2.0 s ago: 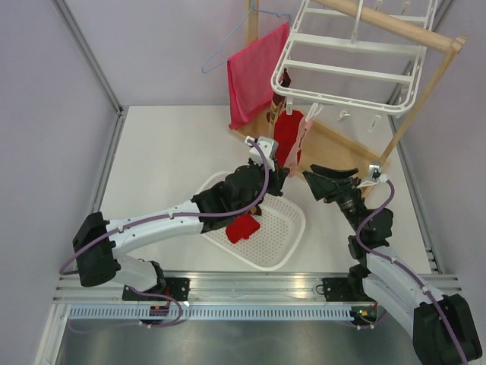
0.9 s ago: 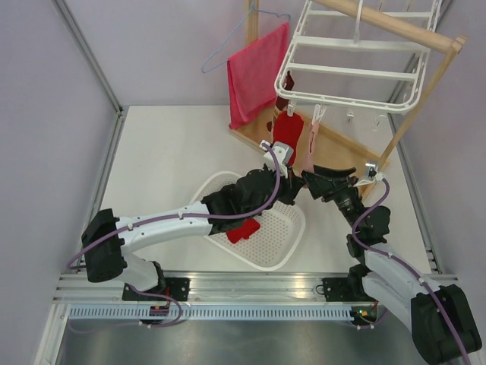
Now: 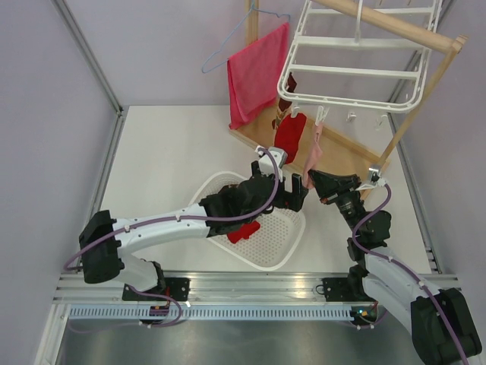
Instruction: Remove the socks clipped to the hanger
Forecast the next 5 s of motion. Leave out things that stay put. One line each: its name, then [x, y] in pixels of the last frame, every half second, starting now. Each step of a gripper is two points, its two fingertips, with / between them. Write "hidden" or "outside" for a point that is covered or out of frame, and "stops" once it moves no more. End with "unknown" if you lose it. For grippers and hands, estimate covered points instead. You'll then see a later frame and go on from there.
robot's left gripper: [280, 180]/[307, 189] [282, 147]/[313, 154] [299, 129]/[332, 137] [305, 118]/[338, 126] [307, 111]/[325, 114] [317, 111]/[318, 111] [298, 114]/[330, 120] [291, 101]/[325, 105] [294, 104]/[327, 108] [301, 115]/[334, 120] [299, 109]/[332, 112]

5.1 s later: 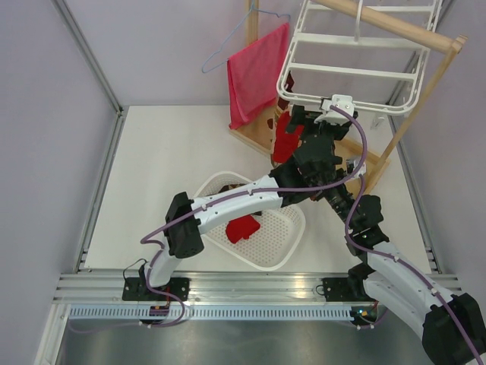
pink sock: hidden hidden hidden hidden hidden hidden [280, 191] [272, 222] [264, 252] [265, 247] [265, 246]
red sock: [287, 138] [284, 137] [287, 136] [290, 134] [288, 137] [298, 131] [283, 147] [275, 139] [267, 130] [276, 121] [267, 115]
beige striped sock: [276, 126] [274, 124] [277, 124] [279, 123] [276, 127] [276, 129] [277, 127] [273, 125] [269, 123] [273, 119] [269, 114]
beige striped sock: [288, 103] [287, 101] [288, 101] [287, 100] [289, 100] [286, 106] [287, 104] [286, 100] [286, 97] [290, 93] [291, 91]
white clip hanger: [359, 42] [359, 43] [360, 43] [358, 43] [358, 42] [355, 45] [358, 46] [358, 48] [358, 51] [362, 52] [363, 50]
robot's left gripper: [296, 105]/[330, 108] [291, 101]/[323, 104] [291, 101]/[322, 106] [302, 102]/[309, 103] [296, 104]/[320, 107] [280, 134]/[311, 143] [204, 140]/[236, 138] [185, 173]/[213, 170] [182, 176]/[210, 173] [194, 179]/[219, 178] [195, 181]/[220, 180]
robot's right gripper: [300, 169]/[300, 169] [300, 169]/[300, 169] [300, 169]/[300, 169] [300, 170]/[300, 170] [300, 172]/[300, 172] [306, 171]/[306, 171] [282, 181]/[282, 181] [247, 226]/[247, 226] [255, 232]/[277, 217] [283, 183]/[307, 179] [266, 152]/[287, 145]

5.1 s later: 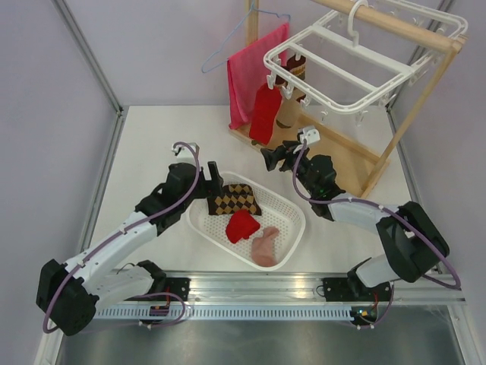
red sock: [265, 114] [273, 107] [267, 105] [267, 104] [269, 106] [270, 114] [279, 131] [301, 149] [312, 159] [312, 168] [314, 187]
beige striped sock: [267, 113] [270, 110] [275, 108] [276, 108] [276, 108] [276, 112] [274, 119] [273, 126] [280, 126] [275, 134] [281, 135]
beige striped sock: [292, 91] [296, 86] [299, 86] [297, 86] [296, 86] [296, 89] [294, 96] [286, 104] [286, 110] [286, 107] [285, 106]
white clip hanger: [364, 50] [366, 50] [366, 50] [366, 50] [365, 50] [367, 52] [363, 51] [355, 45] stops
robot's left gripper: [196, 181]/[221, 179] [200, 182]/[225, 181] [202, 183]/[226, 182] [203, 183]/[227, 182] [202, 184]/[226, 183] [202, 185]/[226, 184] [207, 183]/[229, 183] [232, 159]/[251, 166] [288, 155]/[300, 172] [297, 140]/[311, 156] [298, 120]/[319, 134]
robot's right gripper: [263, 149]/[283, 141] [255, 140]/[274, 132] [260, 135]/[280, 128] [253, 127]/[274, 121] [262, 120]/[271, 118] [269, 130]/[269, 130] [279, 149]/[279, 149] [306, 166]/[306, 166] [316, 175]/[316, 175] [314, 182]/[314, 182] [311, 184]/[311, 184]

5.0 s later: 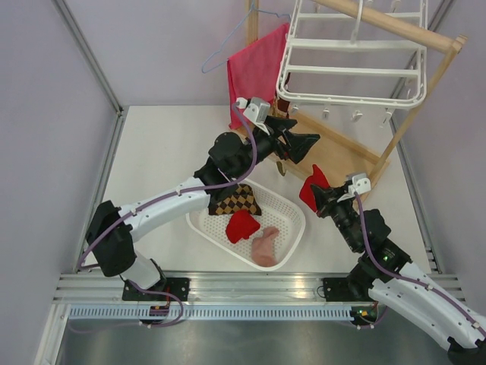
red sock: [314, 189] [311, 191] [299, 199] [286, 211] [278, 223] [278, 225] [278, 221] stops
beige striped sock: [281, 135] [278, 132] [273, 129] [274, 127] [271, 124] [269, 120] [266, 118] [270, 115] [268, 113] [271, 113] [266, 121]
beige striped sock: [285, 106] [286, 103] [282, 101] [286, 103] [282, 99] [283, 98] [281, 96] [287, 94] stops
white clip hanger: [354, 46] [356, 46] [355, 46] [358, 47] [357, 49] [358, 49] [358, 50] [360, 50] [359, 50] [361, 50] [363, 52]
robot's left gripper: [298, 121]/[319, 135] [296, 123]/[318, 136] [274, 131]/[297, 142] [227, 158]/[251, 164] [205, 169]/[231, 172] [202, 172]/[227, 173] [211, 165]/[235, 166] [243, 125]/[266, 130] [252, 120]/[273, 125] [267, 129]/[271, 130] [264, 141]/[264, 141]
robot's right gripper: [311, 184]/[311, 184] [310, 185]/[310, 185] [294, 195]/[294, 195] [281, 207]/[281, 207] [272, 223]/[272, 223] [264, 227]/[281, 216] [265, 211]/[287, 200] [275, 189]/[298, 183] [279, 187]/[302, 180] [279, 188]/[302, 181] [282, 190]/[305, 183]

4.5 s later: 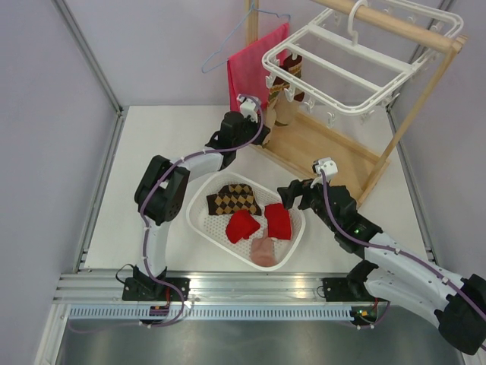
beige striped sock: [271, 113] [265, 121] [256, 122] [256, 134] [264, 151] [272, 160] [278, 166] stops
beige striped sock: [289, 90] [289, 95] [282, 89] [278, 106] [268, 134] [274, 133] [280, 131] stops
robot's left gripper: [269, 130]/[270, 130] [263, 141]/[263, 141] [253, 146]/[253, 146] [250, 157]/[250, 157] [261, 182]/[261, 182] [276, 201]/[276, 201] [280, 207]/[280, 207] [279, 203]/[279, 203] stops
robot's right gripper: [279, 188]/[302, 181] [282, 191]/[305, 184] [286, 193]/[309, 186] [287, 196]/[309, 189] [284, 195]/[305, 187] [285, 170]/[305, 156] [270, 149]/[290, 134] [262, 113]/[287, 106] [255, 114]/[283, 110] [251, 113]/[282, 110] [261, 107]/[293, 106]

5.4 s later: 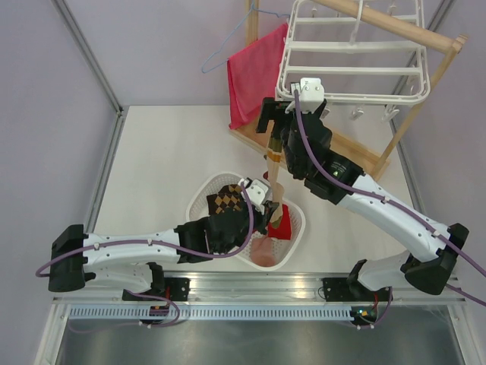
beige striped sock: [276, 165] [273, 163] [274, 162] [274, 163] [272, 163] [278, 163] [276, 161] [263, 158] [262, 155] [266, 156] [267, 157]
beige striped sock: [276, 129] [273, 129] [274, 128] [277, 128] [277, 128] [287, 114] [285, 109] [283, 110] [284, 111] [280, 120] [277, 126]
robot's left gripper: [278, 202]/[278, 202] [276, 201]/[276, 201] [276, 201]/[276, 201] [276, 201]/[276, 201] [276, 202]/[276, 202] [277, 203]/[277, 203] [277, 203]/[277, 203] [259, 193]/[259, 193] [253, 191]/[253, 191] [255, 195]/[255, 195] [258, 198]/[258, 198]
robot's right gripper: [264, 105]/[297, 106] [268, 98]/[299, 100] [283, 91]/[294, 92] [280, 91]/[296, 94] [276, 93]/[305, 99] [293, 96]/[302, 98] [302, 95]/[302, 95] [274, 109]/[302, 110] [309, 137]/[334, 135] [352, 135]/[377, 140] [351, 109]/[369, 113]

